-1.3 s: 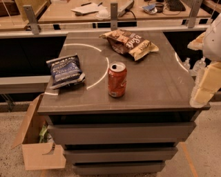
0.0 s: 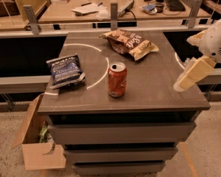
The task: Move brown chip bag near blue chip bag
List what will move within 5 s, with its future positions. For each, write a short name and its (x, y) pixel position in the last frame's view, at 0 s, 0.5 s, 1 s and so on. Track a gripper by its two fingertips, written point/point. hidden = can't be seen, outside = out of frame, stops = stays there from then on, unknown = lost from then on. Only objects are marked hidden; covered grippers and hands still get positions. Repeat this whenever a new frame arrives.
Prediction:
brown chip bag: (129, 44) (129, 44) (129, 44) (129, 44) (129, 44) (129, 44) (129, 44) (129, 44) (128, 44) (123, 43) (116, 44)
robot gripper: (177, 88)/(188, 40) (163, 77)/(183, 37) (150, 65)/(177, 34) (149, 64)/(177, 32) (145, 64)/(175, 33) (138, 64)/(165, 35) (130, 63)/(155, 37) (127, 58)/(148, 39) (128, 53)/(139, 44) (128, 51)/(135, 44) (126, 47)/(131, 43)

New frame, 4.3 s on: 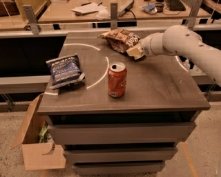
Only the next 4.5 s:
brown chip bag: (125, 43) (118, 44) (110, 47) (104, 52) (103, 53) stops
robot gripper: (128, 52)/(137, 44) (126, 49)/(132, 43) (122, 51)/(127, 46) (117, 55)/(122, 50) (115, 57)/(121, 51) (115, 58)/(121, 51) (107, 64)/(127, 46) (106, 62)/(131, 40) (108, 57)/(134, 33) (113, 48)/(137, 26)

